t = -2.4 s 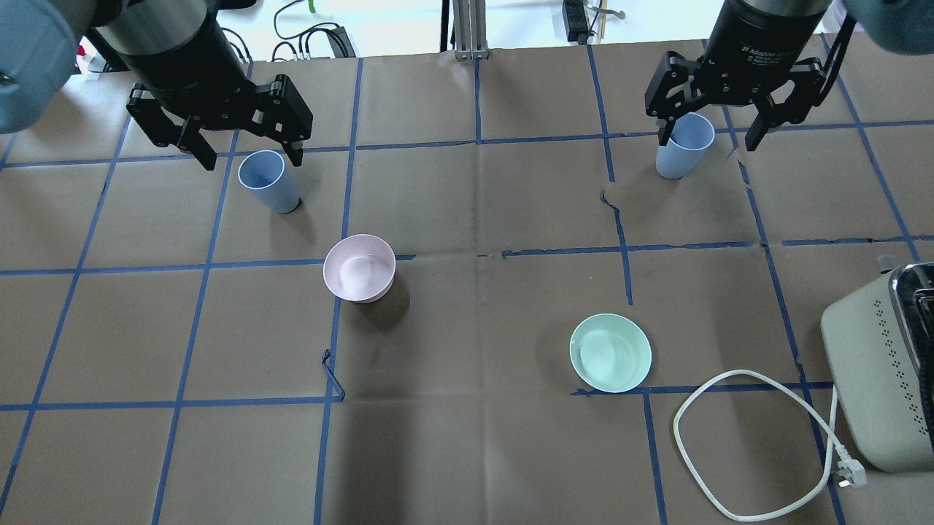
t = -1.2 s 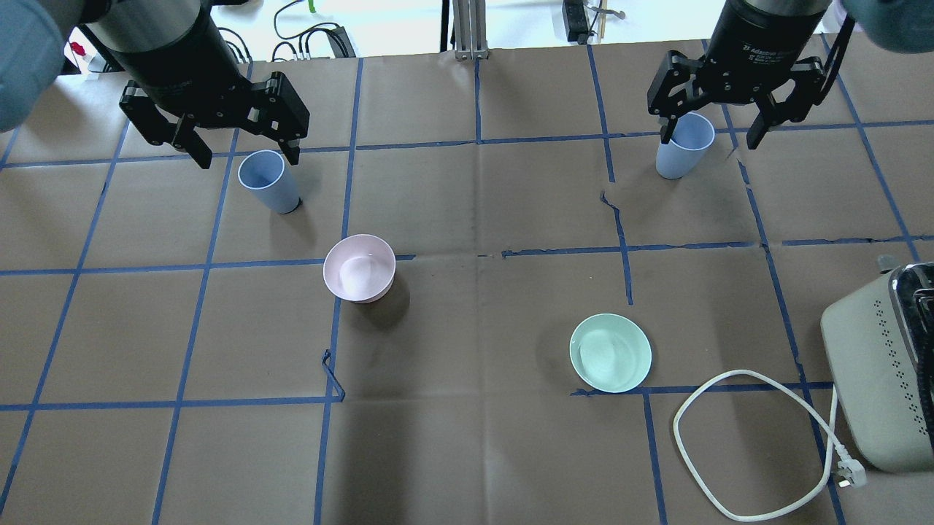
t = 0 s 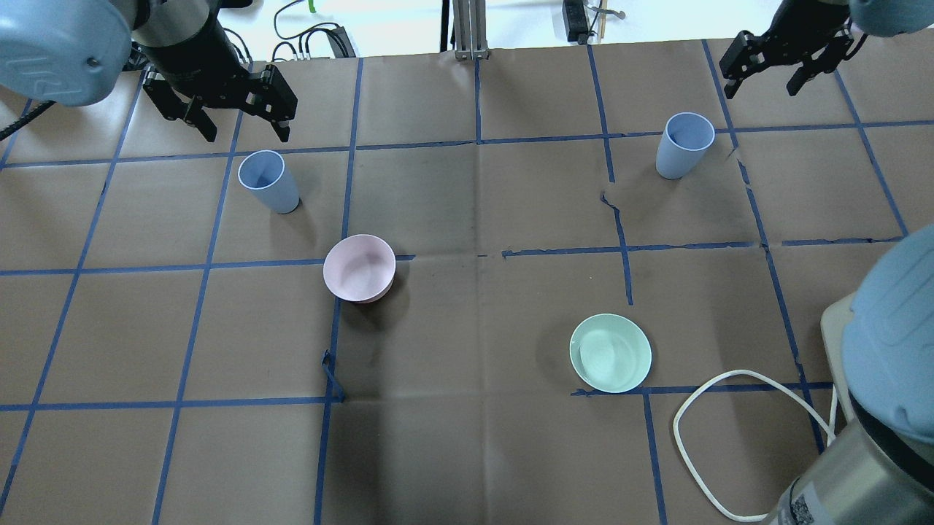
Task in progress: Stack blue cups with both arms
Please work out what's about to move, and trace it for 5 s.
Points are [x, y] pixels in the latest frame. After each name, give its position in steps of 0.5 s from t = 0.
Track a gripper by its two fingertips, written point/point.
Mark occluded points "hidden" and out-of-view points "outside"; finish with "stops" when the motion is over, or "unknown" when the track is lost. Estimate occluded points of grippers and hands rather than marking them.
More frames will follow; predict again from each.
blue cup: [270, 181] [270, 181] [270, 181] [270, 181] [269, 182] [274, 179] [322, 153] [417, 152] [468, 184] [476, 186] [479, 187]
blue cup: [684, 144] [684, 144] [684, 144] [696, 131] [710, 117] [725, 107] [750, 122] [749, 134] [749, 134] [749, 134] [732, 120]
robot's left gripper: [218, 136]/[285, 136] [245, 138]/[303, 138] [257, 149]/[310, 149] [255, 164]/[305, 164] [267, 182]/[304, 182] [286, 177]/[291, 177] [344, 146]/[346, 146] [438, 146]/[440, 145] [487, 179]/[490, 178] [485, 182]/[498, 182] [450, 160]/[506, 158]
robot's right gripper: [732, 93]/[790, 90] [704, 123]/[757, 121] [696, 140]/[745, 138] [710, 145]/[723, 144] [719, 128]/[723, 128] [761, 97]/[765, 96] [786, 113]/[790, 113] [783, 125]/[788, 125] [784, 126]/[788, 126] [783, 126]/[787, 126] [778, 115]/[783, 115]

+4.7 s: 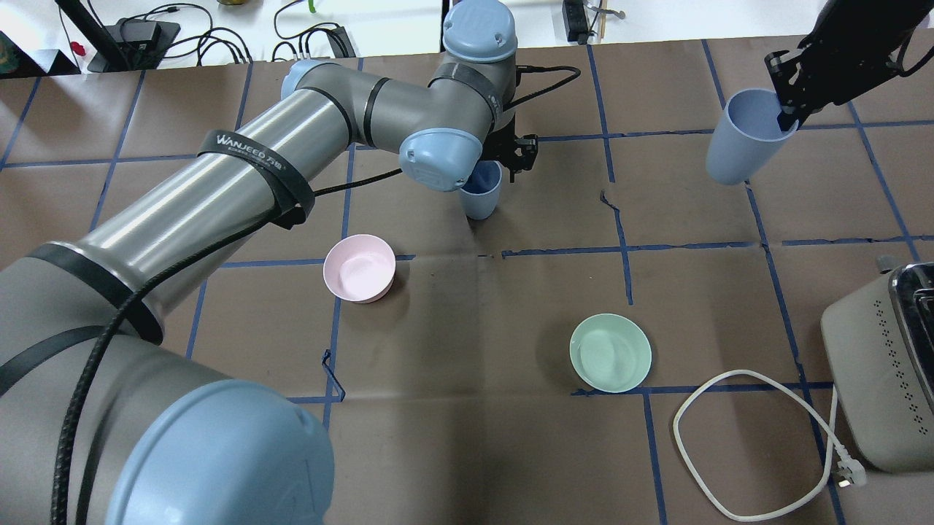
blue cup: [749, 134] [722, 110] [634, 91] [524, 103] [484, 135] [477, 154] [477, 165] stops
robot's left gripper: [473, 176]/[508, 175] [423, 149]/[482, 147] [311, 136]/[382, 135] [263, 156]/[339, 153] stops
robot's right gripper: [783, 125]/[787, 125] [758, 104]/[762, 104] [665, 83]/[669, 83] [550, 97]/[554, 98] [506, 129]/[509, 129] [502, 147]/[505, 147] [501, 159]/[505, 159] [496, 153]/[504, 153] [482, 125]/[534, 130] [551, 91]/[621, 95] [649, 129]/[729, 132]

